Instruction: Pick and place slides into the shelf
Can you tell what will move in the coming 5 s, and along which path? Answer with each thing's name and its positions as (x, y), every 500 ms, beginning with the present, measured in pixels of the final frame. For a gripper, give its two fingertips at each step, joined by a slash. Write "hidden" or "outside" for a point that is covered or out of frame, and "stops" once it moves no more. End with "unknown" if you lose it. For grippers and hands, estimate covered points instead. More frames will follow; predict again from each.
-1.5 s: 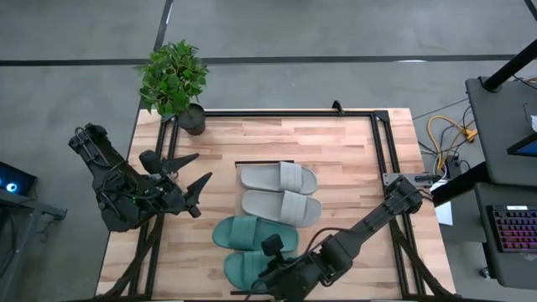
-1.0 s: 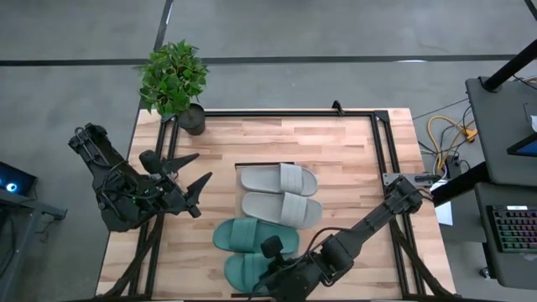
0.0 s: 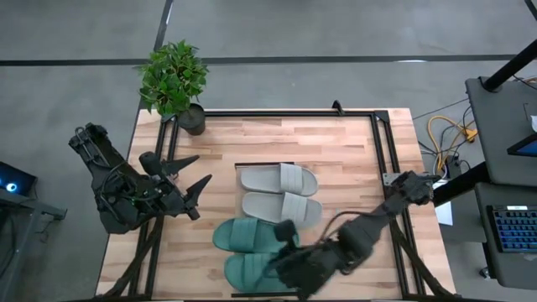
robot's left gripper: (199, 157)/(210, 174) (201, 160)/(212, 176) (199, 158)/(211, 175) (199, 158)/(211, 175) (214, 181)/(219, 201) (215, 183)/(221, 203) (214, 179)/(221, 199) (214, 179)/(221, 198) (214, 179)/(221, 198) (213, 177)/(221, 196) (217, 184)/(224, 203)
robot's right gripper: (267, 262)/(267, 262) (280, 283)/(280, 283) (279, 291)/(279, 291) (277, 290)/(277, 290) (282, 260)/(282, 260) outside (296, 266)/(296, 266) (318, 205)/(318, 205) (330, 171)/(330, 171) (335, 177)/(335, 177) (338, 183)/(338, 183)

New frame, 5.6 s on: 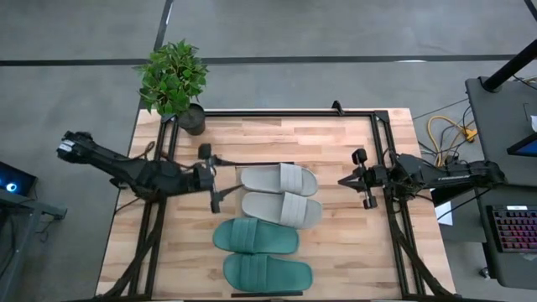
robot's left gripper: (240, 166)/(243, 185) (229, 167)/(230, 168) (214, 171)/(214, 172) (201, 174)/(201, 174) (210, 188)/(210, 188) (213, 175)/(213, 175) (215, 175)/(215, 175) (214, 172)/(214, 172) (214, 173)/(214, 173) (215, 174)/(215, 174) (215, 178)/(215, 178)
robot's right gripper: (337, 182)/(337, 182) (336, 184)/(336, 184) (336, 184)/(336, 184) (336, 184)/(336, 184) (336, 184)/(336, 184) (336, 184)/(336, 184) (335, 183)/(335, 183) (330, 172)/(330, 172) (338, 170)/(338, 170) (338, 174)/(338, 174) (335, 177)/(335, 177)

